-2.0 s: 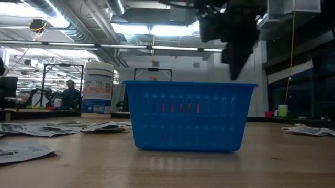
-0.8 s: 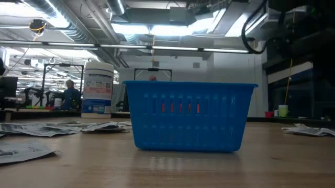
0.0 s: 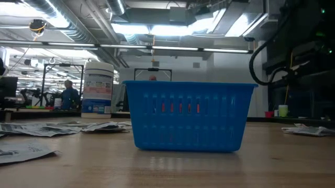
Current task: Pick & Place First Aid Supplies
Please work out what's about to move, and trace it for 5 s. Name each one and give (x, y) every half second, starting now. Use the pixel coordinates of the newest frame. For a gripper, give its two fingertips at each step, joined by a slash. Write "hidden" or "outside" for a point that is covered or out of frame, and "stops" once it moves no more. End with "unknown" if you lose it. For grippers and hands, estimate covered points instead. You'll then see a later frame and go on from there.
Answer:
small white sachet: (325, 130) (325, 130) (328, 128) (299, 98) (254, 67) (216, 48) (196, 56) (188, 74) hidden hidden hidden
robot's right gripper: outside outside outside (306, 106)/(306, 106) (251, 66)/(251, 66) (218, 47)/(218, 47) (200, 57)/(199, 58) (187, 88)/(187, 88) (189, 87)/(187, 91) (223, 71)/(220, 80) (273, 70)/(273, 78)

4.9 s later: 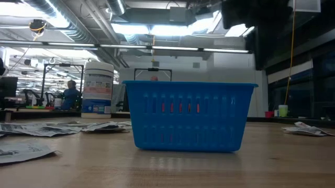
small white sachet: (304, 125) (304, 125) (304, 125) (304, 126) (305, 127) (310, 125) (302, 109) (273, 82) (239, 56) (196, 46) hidden
robot's right gripper: (262, 66)/(260, 76) (300, 92)/(306, 92) (301, 122)/(312, 121) (292, 130)/(304, 127) (296, 136)/(305, 135) (300, 135)/(303, 135) (286, 117)/(289, 117) (257, 88)/(260, 89) (225, 62)/(228, 64) (185, 51)/(186, 53) (174, 80)/(175, 81)

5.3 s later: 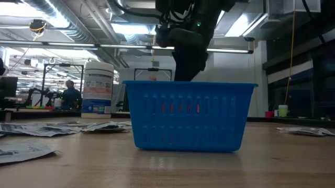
thin white and red packet: (309, 130) (309, 130) (309, 130) (309, 130) (309, 130) (309, 130) (309, 130) (308, 131) (305, 131) (302, 131) (302, 131)
large white printed packet: (304, 132) (304, 132) (304, 132) (304, 132) (304, 132) (304, 132) (304, 132) (303, 132) (300, 132) (296, 132) (296, 132)
robot's right gripper: (173, 94)/(175, 95) (174, 92)/(179, 94) (196, 64)/(204, 71) (241, 67)/(247, 74) (298, 94)/(301, 98) (309, 128)/(312, 127) (305, 153)/(305, 148) (303, 148)/(303, 147) (297, 143)/(298, 143) (295, 143)/(296, 142) (289, 139)/(290, 138)

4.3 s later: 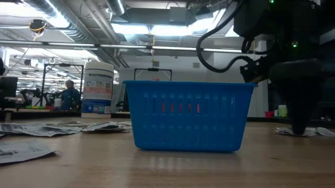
thin white and red packet: (303, 131) (302, 131) (302, 131) (301, 131) (302, 113) (264, 91) (195, 41) (188, 57) (184, 71) (181, 76) hidden
robot's right gripper: (295, 143)/(296, 142) (292, 141)/(294, 140) (290, 141)/(291, 140) (291, 144)/(291, 143) (287, 119)/(287, 119) (244, 88)/(244, 88) (184, 29)/(184, 30) (181, 49)/(181, 49) (177, 69)/(177, 70) (178, 68)/(181, 80) (179, 53)/(184, 74)

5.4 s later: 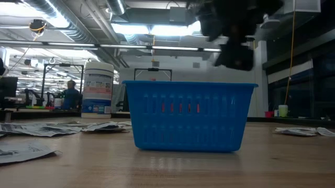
large white printed packet: (296, 132) (296, 132) (296, 132) (296, 132) (294, 131) (293, 129) (293, 130) (293, 131) (293, 131) (292, 131) (288, 131)
robot's right gripper: (212, 45)/(217, 69) (289, 86)/(293, 99) (294, 113)/(297, 117) (298, 142)/(299, 138) (296, 147)/(297, 144) (295, 145)/(295, 144) (287, 114)/(287, 115) (284, 111)/(285, 112) (284, 127)/(289, 126) (296, 145)/(304, 146) (297, 146)/(301, 146)

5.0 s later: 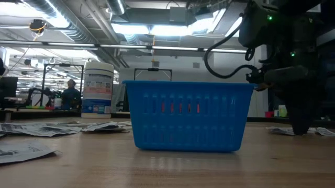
large white printed packet: (288, 131) (292, 130) (262, 106) (232, 72) (204, 43) (180, 43) (189, 83) (189, 104) (189, 124) (188, 136) (188, 136)
robot's right gripper: (297, 146)/(301, 146) (298, 146)/(299, 146) (281, 130)/(281, 130) (236, 78)/(236, 79) (216, 56)/(216, 56) (185, 59)/(185, 60) (198, 106)/(198, 107) (197, 106)/(197, 110) (192, 65)/(193, 78) (184, 20)/(187, 37) (203, 52)/(208, 63)

